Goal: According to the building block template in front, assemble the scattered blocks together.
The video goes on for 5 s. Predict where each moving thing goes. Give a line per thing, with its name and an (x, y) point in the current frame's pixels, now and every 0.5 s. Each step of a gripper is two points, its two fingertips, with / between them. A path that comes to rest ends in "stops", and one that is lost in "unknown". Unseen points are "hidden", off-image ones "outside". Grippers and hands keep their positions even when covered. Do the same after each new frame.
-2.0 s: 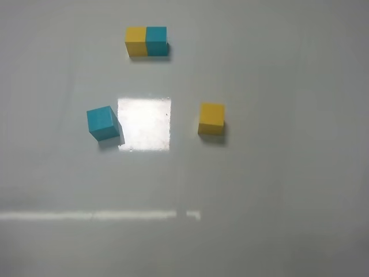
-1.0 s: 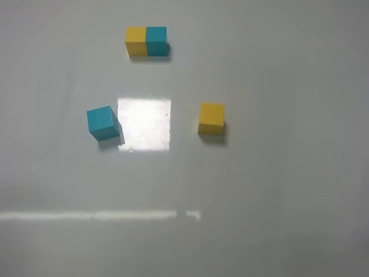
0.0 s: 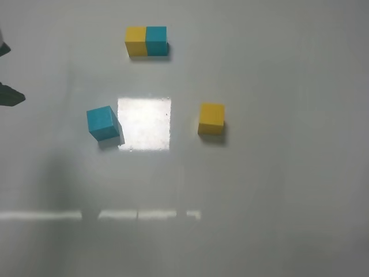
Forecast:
yellow cube: (212, 119) (212, 119) (212, 119) (212, 119) hidden (212, 119) (212, 119) hidden hidden hidden (60, 55)
black robot gripper: (24, 98)/(10, 50) (121, 101)/(112, 55) (190, 117)/(192, 74) (216, 128)/(218, 88) (220, 134)/(221, 96) (220, 137)/(221, 99) (218, 139)/(220, 103) (218, 136)/(219, 108) (206, 104)/(207, 81) (182, 44)/(182, 18) (74, 77)/(68, 47)

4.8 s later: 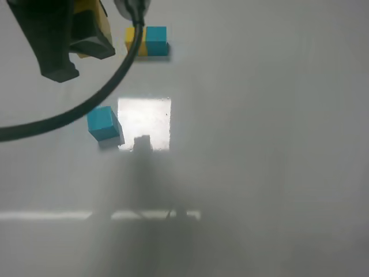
yellow cube: (90, 27) (1, 112) (28, 119) (54, 125) (75, 130) (78, 128) (79, 131) (79, 131) hidden hidden hidden
teal cube: (103, 123) (103, 123) (103, 123) (103, 123) (103, 123) (103, 123) (103, 123) (103, 123) (104, 124) (108, 122) (116, 119)
black robot gripper: (109, 54)/(103, 22) (4, 123)/(1, 96) (34, 130)/(29, 104) (63, 138)/(57, 112) (86, 144)/(79, 118) (90, 142)/(82, 115) (91, 148)/(81, 110) (86, 147)/(77, 105) (99, 146)/(90, 107) (109, 143)/(102, 106) (116, 136)/(111, 104)

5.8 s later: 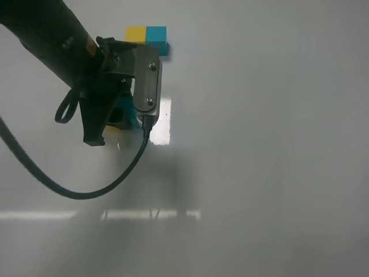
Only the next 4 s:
yellow cube: (107, 114) (112, 114) (111, 118) (110, 124) stops
teal cube: (129, 113) (135, 114) (134, 117) (134, 121) stops
black robot gripper: (126, 127)/(125, 101) (131, 128)/(131, 102) (131, 131)/(131, 102) (131, 131)/(128, 89) outside outside outside outside outside

